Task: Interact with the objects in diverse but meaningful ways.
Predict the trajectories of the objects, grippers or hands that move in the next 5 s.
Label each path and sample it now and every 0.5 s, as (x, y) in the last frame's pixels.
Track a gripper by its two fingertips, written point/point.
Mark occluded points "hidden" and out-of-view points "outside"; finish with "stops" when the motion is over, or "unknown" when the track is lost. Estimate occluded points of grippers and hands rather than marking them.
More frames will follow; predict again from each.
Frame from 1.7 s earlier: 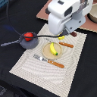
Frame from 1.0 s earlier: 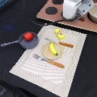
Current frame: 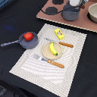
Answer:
brown toy sausage: (76, 5) (75, 5) (74, 4) (73, 8) hidden hidden hidden hidden hidden hidden hidden
gripper: (79, 5)/(80, 4) (79, 0)/outside (77, 2)/(78, 1) (75, 7)/(77, 4) (76, 3)/outside (77, 0)/outside (75, 4)/outside (74, 6)/(82, 0) (72, 9)/(79, 3) (70, 11)/(77, 6) (67, 13)/(74, 8)

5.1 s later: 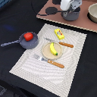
gray pot: (71, 12) (71, 12) (71, 12) (71, 12) (71, 12) (72, 10) (67, 9) (62, 9) (58, 5) (53, 1) (51, 0)
gripper: (67, 14)/(74, 8) (65, 15)/(72, 10) (64, 16)/(71, 11) (64, 16)/(68, 13) (65, 16)/(66, 15) (67, 14)/(67, 13) (62, 11)/(62, 11) (56, 12)/(56, 12) (53, 9)/(53, 8) (48, 1)/(48, 1) (46, 0)/(46, 0)

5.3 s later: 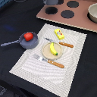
gray pot: (51, 0) (52, 0) (52, 0) (52, 2) (52, 4) (51, 5) (50, 5) (50, 5) stops
gripper: (46, 1)/(46, 1) (47, 1)/(47, 1) (47, 3)/(47, 3) (47, 5)/(47, 5) (47, 8)/(47, 8) (46, 9)/(46, 9) (45, 8)/(45, 8) (45, 11)/(49, 7) (45, 4)/outside outside outside

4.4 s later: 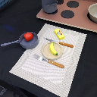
yellow butter box: (59, 34) (59, 34) (59, 34) (59, 34) (59, 34) (59, 34) (59, 34) (59, 34) (60, 34) (62, 32) (62, 32)
gripper: outside outside (54, 4)/outside (59, 15)/(68, 8) (62, 26)/(71, 20) (59, 34)/(68, 28) (56, 35)/(65, 30) (54, 36)/(64, 32) (58, 34)/(62, 32) (59, 32)/(64, 30) (59, 30)/(65, 28)

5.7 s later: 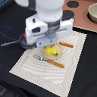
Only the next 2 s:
yellow butter box: (50, 47) (36, 61) (29, 69) (26, 72) (26, 72)
gripper: (46, 45)/(52, 44) (33, 58)/(40, 57) (23, 67)/(30, 66) (19, 67)/(33, 64) (21, 68)/(38, 62)

